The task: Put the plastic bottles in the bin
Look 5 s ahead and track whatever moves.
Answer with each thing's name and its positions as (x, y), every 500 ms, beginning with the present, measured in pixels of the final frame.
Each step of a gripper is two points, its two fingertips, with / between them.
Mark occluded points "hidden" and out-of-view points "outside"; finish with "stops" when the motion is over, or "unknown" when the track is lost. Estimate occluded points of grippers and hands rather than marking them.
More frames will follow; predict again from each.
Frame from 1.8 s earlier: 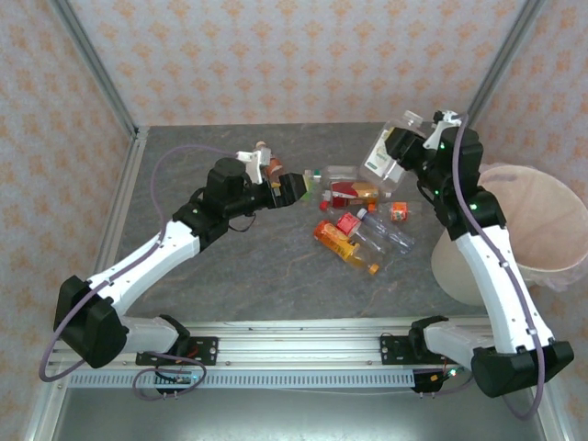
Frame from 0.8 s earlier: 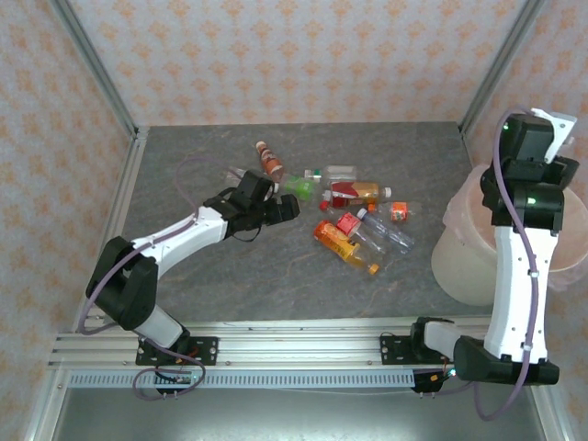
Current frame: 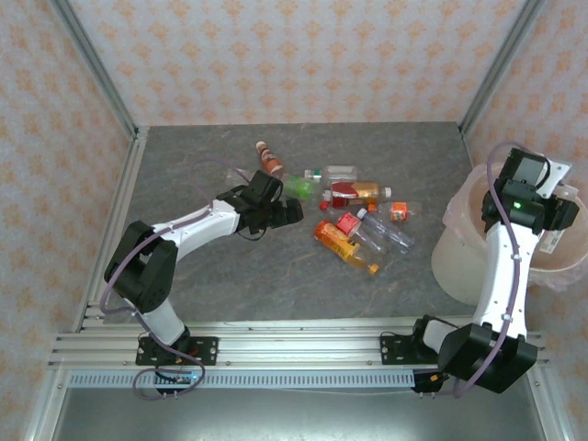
square clear bottle with white label: (555, 219) (529, 255) (528, 255) (528, 255) (528, 255) (528, 255) (528, 255) (528, 255) (528, 255) (528, 255) hidden
orange bottle with yellow cap: (345, 246) (345, 246) (345, 246) (345, 246) (345, 246) (345, 246) (345, 249) (344, 252) (342, 244) (338, 231) (390, 201)
robot's left gripper: (268, 223)/(297, 215) (266, 224)/(296, 216) (263, 223)/(293, 215) (258, 223)/(287, 212) (247, 218)/(275, 203) (229, 229)/(256, 210) (220, 235)/(248, 216) stops
robot's right gripper: (549, 206)/(570, 213) (547, 204)/(578, 215) (545, 186)/outside (477, 155)/(514, 177) (394, 167)/(421, 175) (307, 231)/(335, 216) (311, 247)/(334, 229) (318, 254)/(337, 237) (318, 251)/(333, 238) (316, 216)/(331, 207) (338, 176)/(356, 170)

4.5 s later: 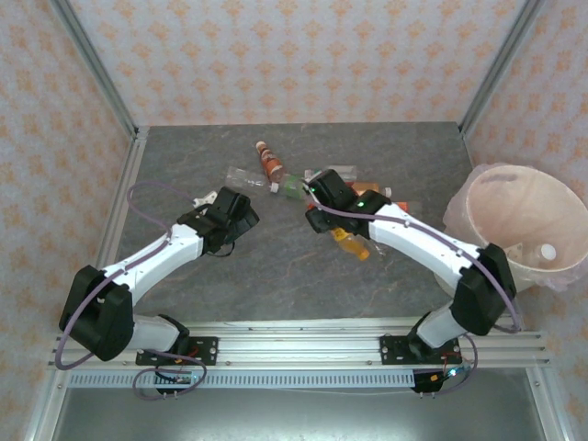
orange bottle with yellow cap: (338, 231) (390, 201) (442, 172) (493, 142) hidden (529, 198) (526, 204) hidden (493, 241) hidden hidden
robot's left gripper: (220, 236)/(247, 216) (221, 237)/(248, 218) (221, 238)/(248, 219) (220, 235)/(248, 216) (221, 226)/(247, 207) (221, 227)/(248, 207) (221, 227)/(248, 208) (221, 228)/(248, 210) (217, 212)/(245, 193) (221, 199)/(241, 175) (233, 190)/(245, 164)
robot's right gripper: (316, 216)/(331, 206) (339, 175)/(357, 169) (402, 124)/(424, 124) (508, 109)/(533, 118) (549, 161)/(572, 172) (524, 187)/(545, 197) (516, 186)/(546, 202) (508, 178)/(546, 200) (458, 159)/(497, 175) (414, 158)/(444, 165) (411, 172)/(442, 177)

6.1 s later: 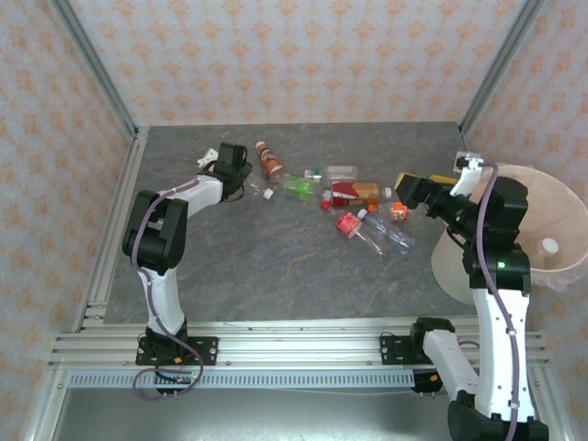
clear unlabelled bottle with white cap: (247, 180) (250, 160) (310, 171) (319, 173) (329, 174) (351, 168) (376, 161) hidden hidden (565, 195) hidden
robot's left gripper: (232, 178)/(241, 166) (233, 152)/(243, 143) (300, 155)/(311, 153) (317, 152)/(326, 153) (321, 156)/(330, 156) (320, 156)/(336, 155) (305, 147)/(327, 146) (299, 153)/(324, 149) (291, 168)/(318, 160) (284, 168)/(312, 158) (283, 172)/(311, 160)
robot's right gripper: (401, 176)/(430, 178) (353, 182)/(380, 180) (313, 189)/(339, 181) (301, 193)/(324, 182) (312, 182)/(327, 178) (317, 180)/(333, 177) (356, 164)/(376, 164) (446, 136)/(473, 139) (508, 165)/(536, 172) (546, 208)/(573, 219) (556, 218)/outside

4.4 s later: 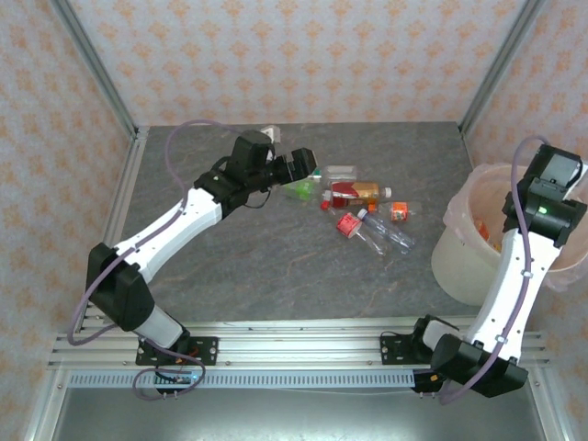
cola bottle with red cap and label: (356, 230) (356, 230) (356, 230) (356, 230) (356, 230) (356, 230) (355, 227) (348, 230) (346, 219) (344, 208) (355, 192)
robot's left gripper: (283, 169)/(311, 160) (284, 172)/(312, 161) (279, 178)/(307, 166) (263, 187)/(290, 170) (247, 200)/(274, 182) (246, 202)/(273, 184) (246, 203)/(273, 184) (247, 204)/(273, 186) stops
robot's right gripper: (542, 202)/(569, 213) (552, 218)/outside (543, 200)/(584, 229) (396, 147)/(428, 154) (337, 207)/(368, 200) (324, 230)/(349, 221) (318, 233)/(342, 221) (331, 233)/(353, 221) (328, 239)/(342, 231) (332, 219)/(348, 213) (341, 197)/(358, 192)

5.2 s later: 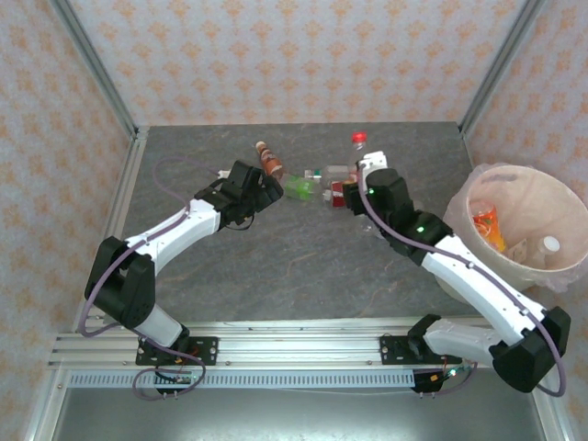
cola bottle with red cap and label: (364, 184) (439, 150) (514, 155) (548, 189) (541, 209) hidden hidden hidden hidden (514, 226) (514, 226)
robot's left gripper: (248, 208)/(274, 190) (249, 209)/(275, 191) (254, 207)/(280, 189) (264, 194)/(290, 176) (266, 195)/(291, 178) (266, 199)/(292, 182) (266, 200)/(292, 182) (263, 201)/(289, 184) (262, 206)/(287, 189) (260, 211)/(285, 194) (270, 186)/(295, 169)
robot's right gripper: (351, 183)/(370, 178) (425, 142)/(448, 144) (494, 147)/(520, 153) (536, 182)/(560, 192) (529, 202)/(553, 213) (518, 195)/(562, 218) (523, 181)/(561, 213) (475, 150)/(509, 174) (398, 146)/(433, 157) (369, 158)/(402, 167) (357, 167)/(389, 174)

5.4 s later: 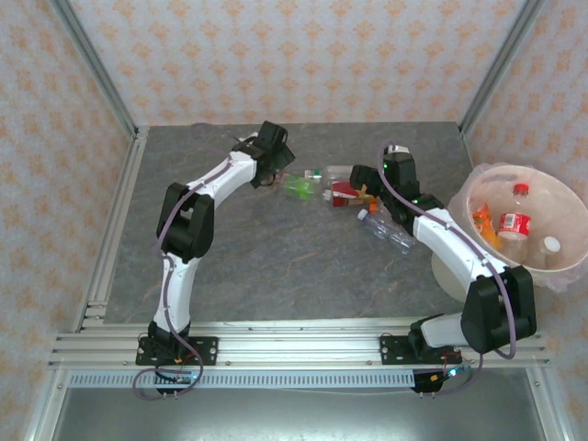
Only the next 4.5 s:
brown coffee bottle: (271, 163) (271, 163) hidden hidden (296, 155) (329, 179) (333, 185) (334, 185) (345, 178) (390, 161)
robot's left gripper: (260, 176)/(283, 158) (259, 175)/(283, 161) (266, 176)/(281, 169) (256, 168)/(271, 162) (295, 177)/(308, 177) (317, 194)/(330, 201) (321, 199)/(333, 206) (322, 200)/(335, 207) (319, 197)/(340, 207) (273, 183)/(301, 183)
robot's right gripper: (359, 171)/(391, 178) (361, 175)/(392, 182) (363, 174)/(395, 182) (360, 173)/(391, 182) (341, 157)/(360, 173) (336, 154)/(349, 171) (338, 155)/(346, 167) (340, 158)/(345, 164) (352, 148)/(359, 153) (393, 129)/(405, 132)

